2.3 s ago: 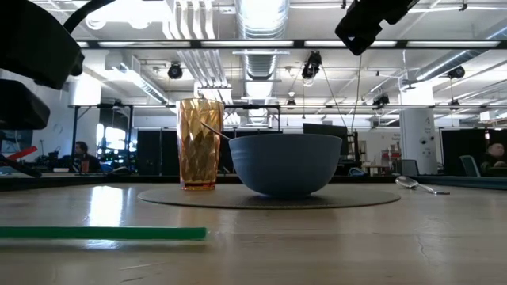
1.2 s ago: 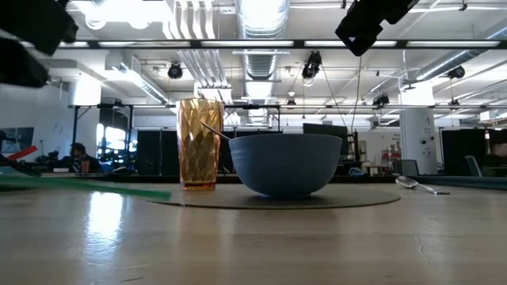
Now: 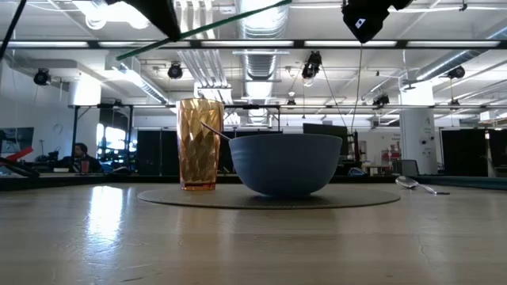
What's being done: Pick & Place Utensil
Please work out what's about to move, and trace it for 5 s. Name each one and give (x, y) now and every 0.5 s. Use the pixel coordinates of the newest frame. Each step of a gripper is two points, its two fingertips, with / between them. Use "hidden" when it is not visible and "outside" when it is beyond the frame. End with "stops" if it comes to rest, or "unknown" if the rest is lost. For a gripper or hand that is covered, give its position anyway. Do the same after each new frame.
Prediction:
green straw: (204, 29) (200, 29) (196, 29) (201, 38) (203, 56) (197, 85) (212, 96) (214, 101) (215, 106) (211, 113) (205, 121)
robot's left gripper: (174, 40)/(174, 40) outside (188, 19)/(188, 19) (210, 32)/(210, 32) (200, 66)/(200, 66) (196, 85)/(196, 85) (210, 99)/(210, 99) (215, 100)/(215, 100) (213, 102)/(215, 101) (212, 102)/(216, 101) (215, 89)/(219, 86)

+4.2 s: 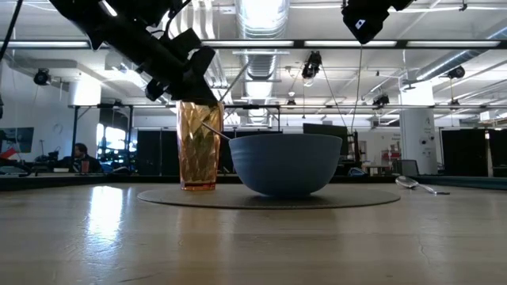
green straw: (215, 108) (209, 116) (202, 125) stops
robot's left gripper: (212, 102)/(215, 101) (212, 102)/(216, 100) (210, 79)/(214, 76) (208, 42)/(210, 37) (205, 14)/(203, 8) (203, 2)/outside outside stops
robot's right gripper: (348, 6)/(344, 13) (348, 6)/(344, 13) (357, 13)/(353, 20) (377, 22)/(374, 29) (386, 62)/(388, 66) (393, 85)/(399, 89) (401, 116)/(414, 118) (422, 147)/(436, 146) (421, 159)/(436, 159) (414, 177)/(429, 179) (409, 186)/(422, 188)

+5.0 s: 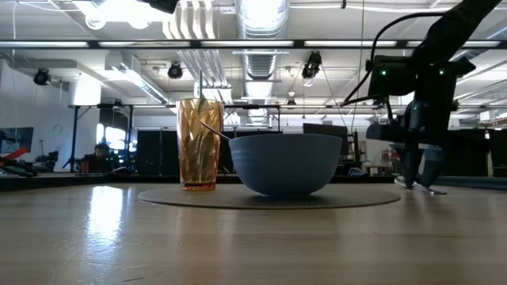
silver spoon: (418, 186) (420, 186) (427, 186) (429, 177) (419, 152) (397, 112) (378, 71) (364, 45) (356, 42) (344, 41) (318, 42)
robot's left gripper: outside outside outside outside outside (221, 5)/outside (231, 22)/(232, 15) (240, 32)/(241, 25) (253, 24)/(254, 17) (252, 32)/(256, 12) (252, 37)/(258, 12)
robot's right gripper: (409, 186)/(422, 188) (416, 188)/(423, 189) (426, 190)/(427, 190) (423, 182)/(424, 182) (419, 156)/(419, 156) (386, 113)/(386, 113) (362, 64)/(362, 65) (366, 48)/(366, 48) (363, 47)/(363, 47) (353, 50)/(353, 50) (326, 50)/(326, 50)

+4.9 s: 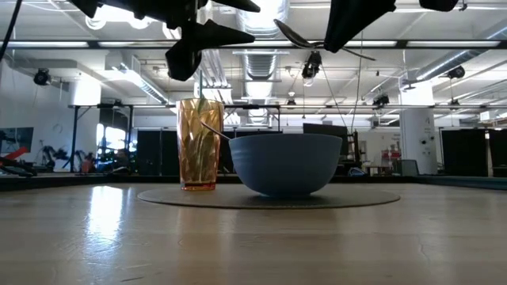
silver spoon: (322, 42) (304, 41) (292, 30) (292, 32) (301, 27) (298, 22) (296, 22) (297, 21) (290, 10) (287, 5) (284, 4)
robot's left gripper: (252, 37)/(257, 12) (254, 33)/(260, 7) (269, 42)/(277, 16) (267, 44)/(272, 27) (263, 52)/(264, 51) (264, 48)/(264, 48) (264, 50)/(264, 50) (265, 54)/(265, 54) (264, 45)/(264, 45) (265, 35)/(265, 35) (268, 28)/(268, 28)
robot's right gripper: (331, 51)/(330, 50) (312, 49)/(311, 49) (300, 37)/(300, 37) (299, 36)/(299, 36) (299, 34)/(299, 34) (305, 39)/(294, 31) (312, 4)/outside outside outside outside/(385, 2) (382, 14)/(374, 22)

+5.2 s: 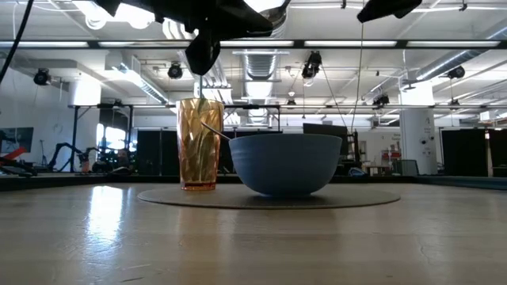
silver spoon: (282, 3) (274, 1) (274, 1) (274, 1) (275, 1) (276, 2) (279, 4) (287, 10) (304, 25) (321, 39) (328, 58)
robot's left gripper: (268, 29)/(268, 28) (267, 18)/(267, 18) (269, 13)/(269, 13) (269, 14)/(269, 14) (269, 15)/(269, 14) (268, 17)/(269, 15) (268, 22)/(269, 12) (267, 29)/(270, 9) (265, 36)/(269, 17) (263, 22)/(266, 4) (263, 21)/(266, 3)
robot's right gripper: (367, 11)/(360, 20) outside outside outside outside outside outside outside outside outside (341, 32)/(341, 32)

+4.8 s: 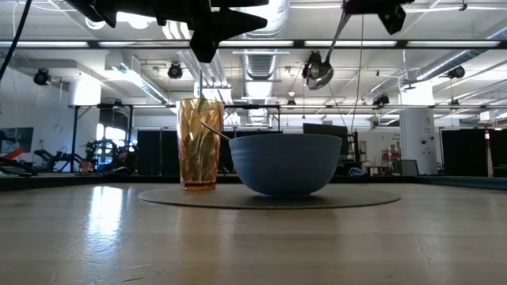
silver spoon: (331, 48) (324, 74) (316, 101) (309, 122) (305, 135) (301, 146) (301, 150) (305, 154) stops
robot's right gripper: (345, 10)/(345, 10) (334, 45)/(334, 45) (331, 75)/(331, 75) (323, 105)/(323, 105) (315, 118)/(315, 118) (315, 121)/(315, 121) (315, 125)/(315, 125) (322, 137)/(323, 139) (321, 127)/(323, 135) (321, 116)/(324, 129) (325, 109)/(328, 124)

